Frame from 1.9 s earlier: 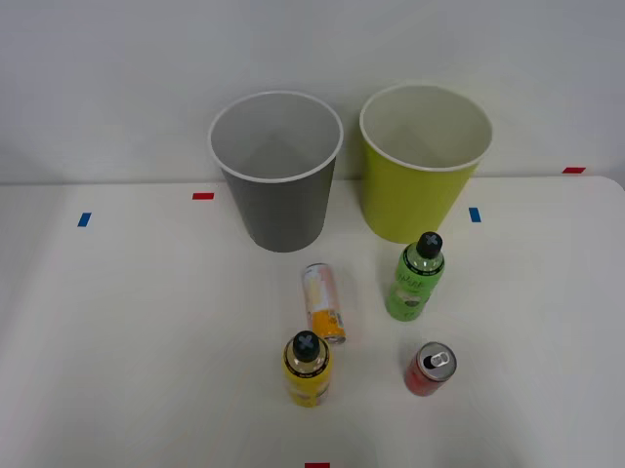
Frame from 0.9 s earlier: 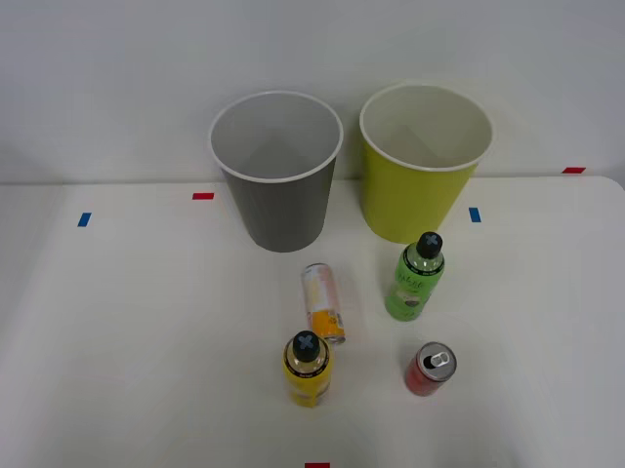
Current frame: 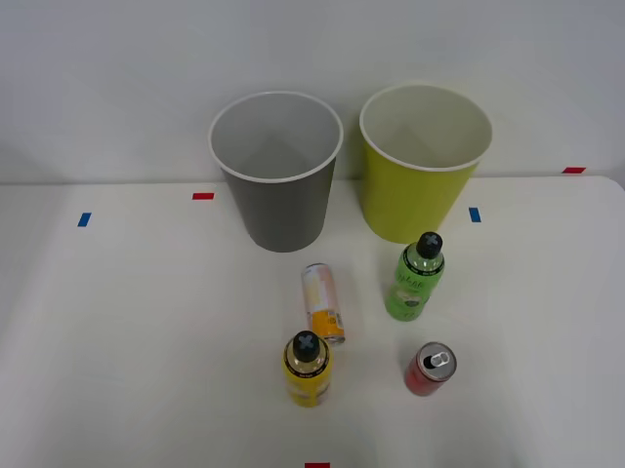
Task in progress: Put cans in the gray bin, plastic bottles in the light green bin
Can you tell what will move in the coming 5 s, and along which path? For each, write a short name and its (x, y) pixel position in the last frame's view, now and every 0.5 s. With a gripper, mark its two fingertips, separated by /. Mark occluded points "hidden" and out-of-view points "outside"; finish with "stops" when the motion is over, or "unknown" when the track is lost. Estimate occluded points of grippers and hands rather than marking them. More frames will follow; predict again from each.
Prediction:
red soda can: (430, 369) (430, 369) (430, 369) (430, 369) (430, 369) (430, 369) (430, 369) (429, 366) (427, 362) (439, 369) (452, 377)
robot's right gripper: outside outside outside (434, 449)/(511, 440) (421, 407)/(492, 399) (394, 386)/(461, 372) (383, 362)/(446, 346) (389, 352)/(452, 337) (408, 346)/(431, 340) (427, 344)/(429, 344) (443, 357)/(445, 357)

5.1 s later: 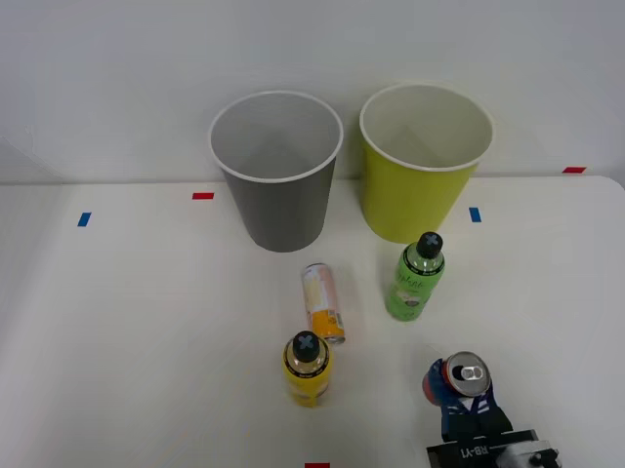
red soda can: (456, 379) (446, 347) (415, 300) (363, 228) (322, 154) (293, 101) (274, 78) (269, 91) (271, 122) (285, 185) (279, 192)
robot's right gripper: (450, 357)/(452, 357) (456, 331)/(458, 330) (418, 279)/(420, 278) (355, 176)/(357, 176) (315, 123)/(317, 122) (286, 69)/(288, 69) (260, 50)/(262, 49) (259, 46)/(261, 45) (238, 49)/(277, 45) (232, 49)/(277, 44) (234, 50)/(286, 42)

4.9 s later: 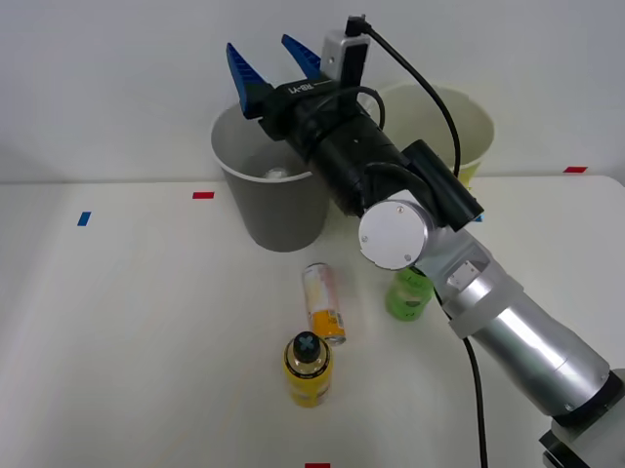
robot's right gripper: (232, 48)/(282, 40) (272, 83)/(333, 72) (409, 146)/(469, 141) (474, 236)/(545, 230) (481, 296)/(562, 294) (478, 333)/(557, 322) (468, 378)/(531, 372) (452, 408)/(505, 400) (442, 425)/(492, 415) (446, 431)/(500, 418) (445, 430)/(499, 416)

